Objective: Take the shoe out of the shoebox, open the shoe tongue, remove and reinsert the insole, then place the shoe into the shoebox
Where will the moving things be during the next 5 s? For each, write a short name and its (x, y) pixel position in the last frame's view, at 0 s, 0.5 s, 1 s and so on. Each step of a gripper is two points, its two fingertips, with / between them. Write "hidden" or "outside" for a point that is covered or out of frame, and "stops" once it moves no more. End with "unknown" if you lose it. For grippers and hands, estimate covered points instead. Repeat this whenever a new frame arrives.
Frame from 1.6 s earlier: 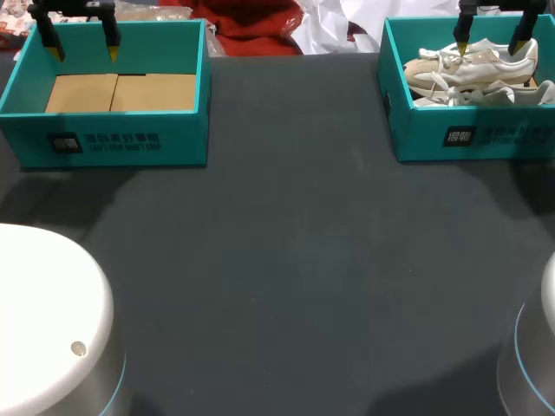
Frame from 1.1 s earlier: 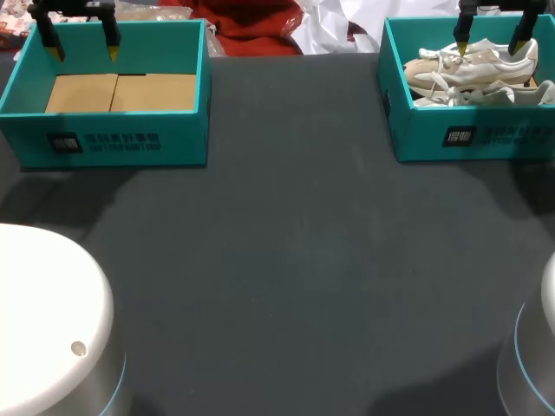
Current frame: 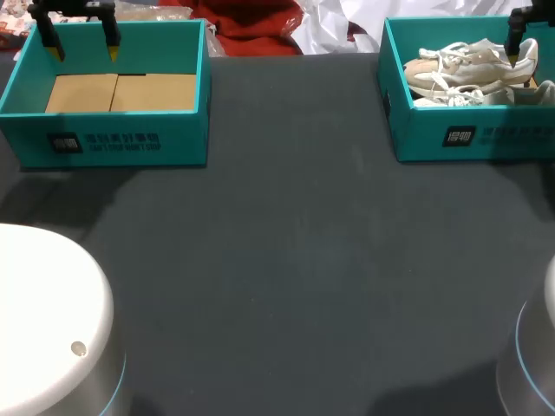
white sneaker: (484, 106) (484, 106) (484, 106) (484, 106) (484, 106) (484, 106) (484, 106) (484, 104) (483, 97) (486, 82) (494, 64)
robot's right gripper: (513, 67)/outside (531, 72)/outside (539, 83)/outside (540, 90)/outside (537, 100)/outside (533, 107)/outside (531, 115)/outside (538, 115)/(549, 114) (546, 108)/(553, 108) (553, 92)/outside outside

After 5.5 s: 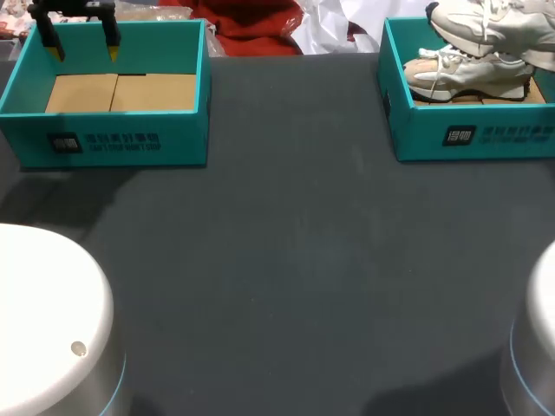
white sneaker: (510, 28) (476, 61) (441, 95) (410, 127) (394, 152) (372, 182) (344, 209) (324, 232) (311, 246) (303, 251) (295, 256)
robot's right gripper: outside outside (522, 92)/(530, 91) (501, 121)/(509, 120) (501, 122)/(510, 121) (459, 174)/(467, 172) (426, 207)/(433, 206) (416, 220)/(424, 219) (388, 241)/(395, 240) (376, 253)/(383, 252) (374, 257)/(381, 256)

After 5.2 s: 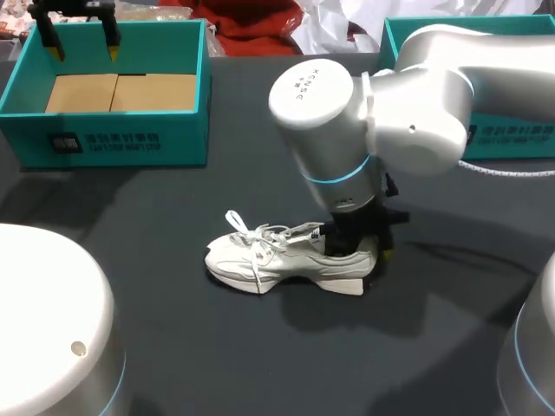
robot's right gripper: (369, 257)/(381, 255) (343, 248)/(391, 239) (358, 242)/(405, 222) (384, 248)/(423, 221) (411, 256)/(429, 225) (437, 263)/(428, 228) (440, 268)/(427, 226) (433, 278)/(427, 234) (443, 284)/(441, 244) (437, 283)/(433, 245) (415, 286)/(412, 249)

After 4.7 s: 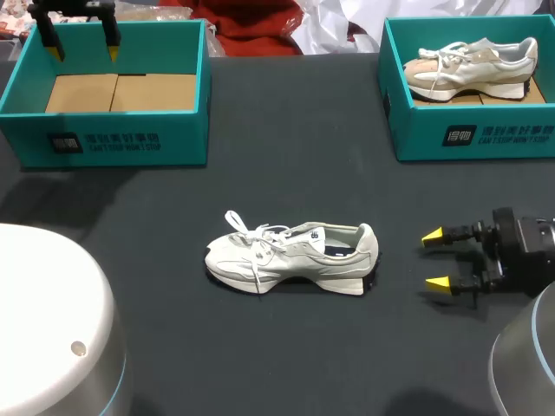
robot's right gripper: (427, 285)/(423, 247) (408, 286)/(406, 249) (393, 284)/(392, 246) (377, 284)/(377, 245) (364, 285)/(364, 245) (352, 286)/(351, 246) (341, 284)/(340, 245) (338, 286)/(337, 246) (336, 284)/(335, 247) stops

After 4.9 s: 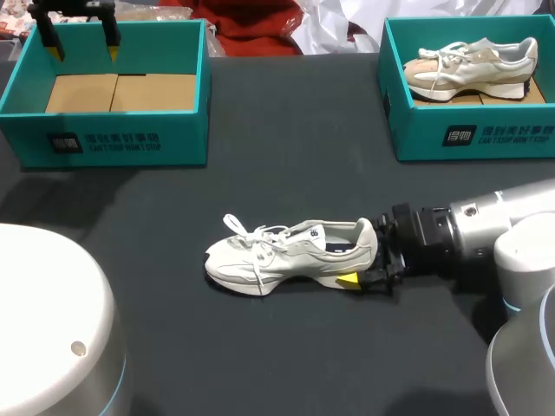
robot's left gripper: (66, 59)/(112, 58) (80, 66)/(128, 64) (123, 88)/(173, 86) (131, 94)/(181, 93) (179, 151)/(232, 155) (212, 173)/(265, 178) (225, 191)/(279, 196) (268, 206)/(320, 209) (280, 218)/(331, 219) (293, 226)/(341, 230) (286, 237)/(331, 244)

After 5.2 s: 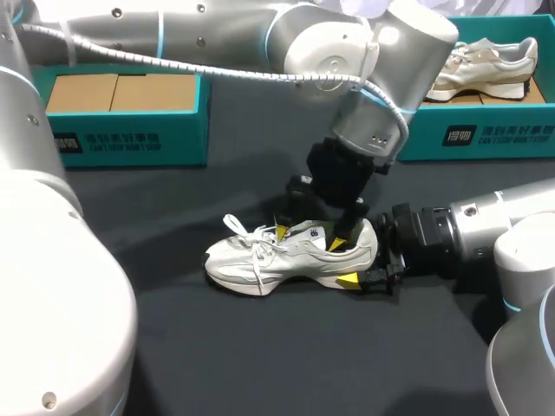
robot's left gripper: (281, 239)/(324, 248) (278, 238)/(315, 247) (282, 234)/(302, 239) (290, 234)/(292, 234) (261, 231)/(263, 231) (229, 242)/(239, 241) (213, 251)/(232, 249) (200, 253)/(234, 254) (209, 225)/(246, 225) (227, 193)/(268, 201) (274, 180)/(294, 193)

